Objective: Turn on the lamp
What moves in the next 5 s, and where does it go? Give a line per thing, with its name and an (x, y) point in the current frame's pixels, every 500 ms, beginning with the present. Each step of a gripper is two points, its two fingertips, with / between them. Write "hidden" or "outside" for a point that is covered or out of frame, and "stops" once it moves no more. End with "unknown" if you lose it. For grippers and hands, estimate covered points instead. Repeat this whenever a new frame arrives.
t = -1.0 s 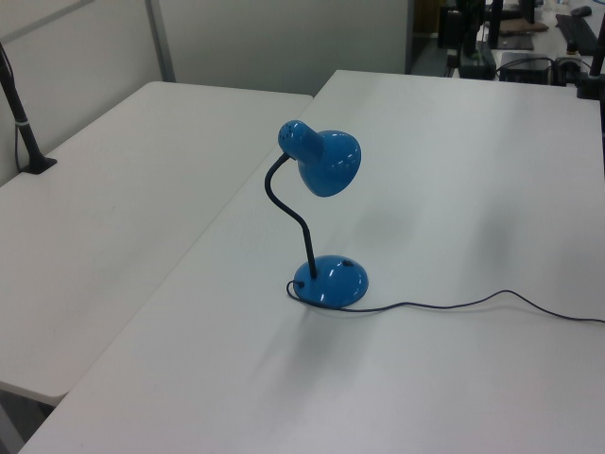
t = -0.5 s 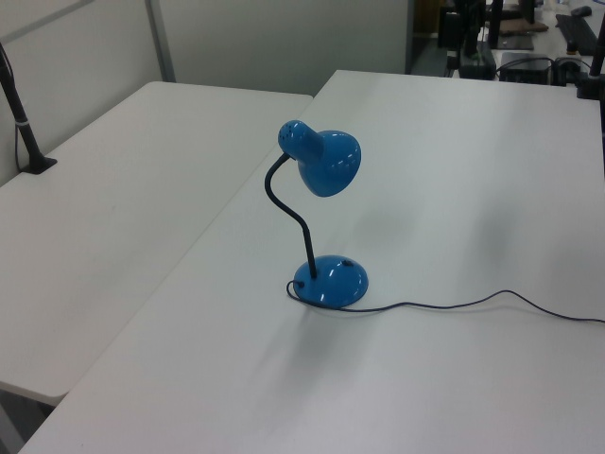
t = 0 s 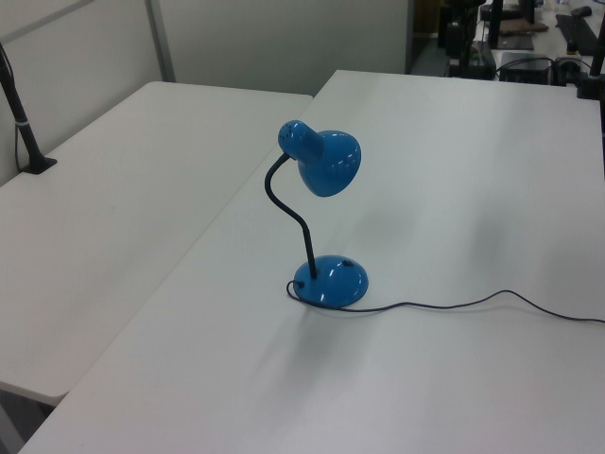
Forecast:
gripper: (464, 64)/(455, 76) (429, 125)/(429, 126) (381, 188)/(381, 188) (367, 225)/(368, 225) (358, 248)/(358, 248) (342, 259)/(342, 259) (342, 261)/(342, 261) (342, 263)/(342, 263) (339, 264)/(339, 264) stops

